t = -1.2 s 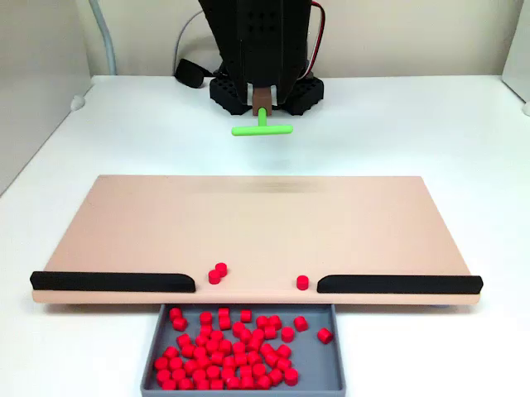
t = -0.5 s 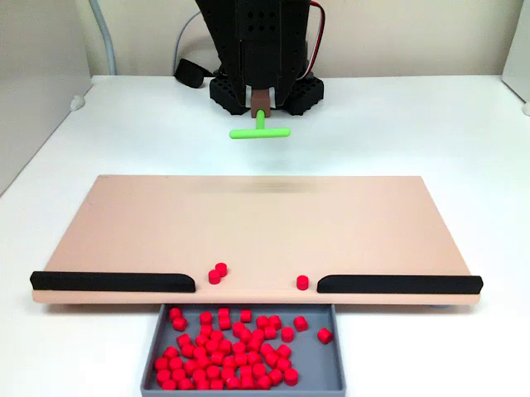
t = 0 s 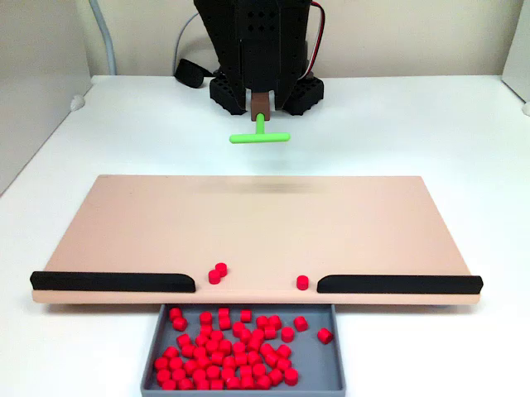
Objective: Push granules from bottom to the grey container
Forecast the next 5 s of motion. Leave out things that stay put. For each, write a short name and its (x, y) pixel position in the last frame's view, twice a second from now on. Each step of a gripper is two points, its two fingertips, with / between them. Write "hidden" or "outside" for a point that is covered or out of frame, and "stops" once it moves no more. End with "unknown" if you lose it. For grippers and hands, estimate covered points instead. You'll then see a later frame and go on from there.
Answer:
green T-shaped pusher with brown handle: (260, 121) (256, 124) (252, 127) (248, 130) (242, 155) (237, 180) (231, 203) (228, 223) (224, 232) (225, 235) (226, 240)
black robot gripper: (246, 108)/(274, 107) (242, 110)/(270, 109) (238, 112)/(266, 111) (234, 114)/(262, 113) (228, 138)/(256, 137) (223, 161)/(250, 160) (217, 182)/(245, 181) (215, 201)/(244, 201) (212, 210)/(242, 210) (211, 212)/(241, 212) (213, 216)/(243, 216)

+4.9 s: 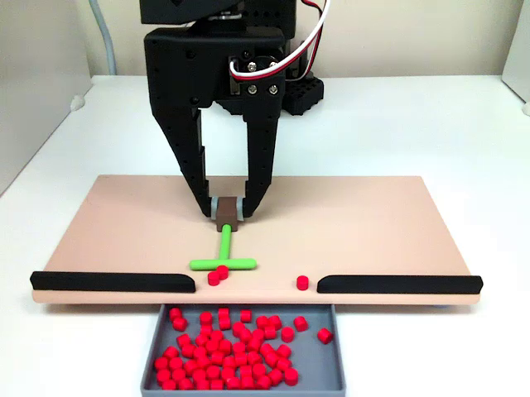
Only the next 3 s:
green T-shaped pusher with brown handle: (225, 238) (229, 245) (236, 252) (239, 261) (238, 272) (254, 268) (247, 151)
red cylindrical granule: (222, 272) (225, 280) (227, 300) (230, 324) stops
red cylindrical granule: (214, 279) (213, 280) (214, 298) (216, 322) stops
black robot gripper: (212, 215)/(242, 215) (216, 221)/(246, 222) (223, 227)/(253, 228) (225, 236)/(257, 237) (224, 246)/(256, 246) (238, 241)/(270, 241) (230, 130)/(263, 130)

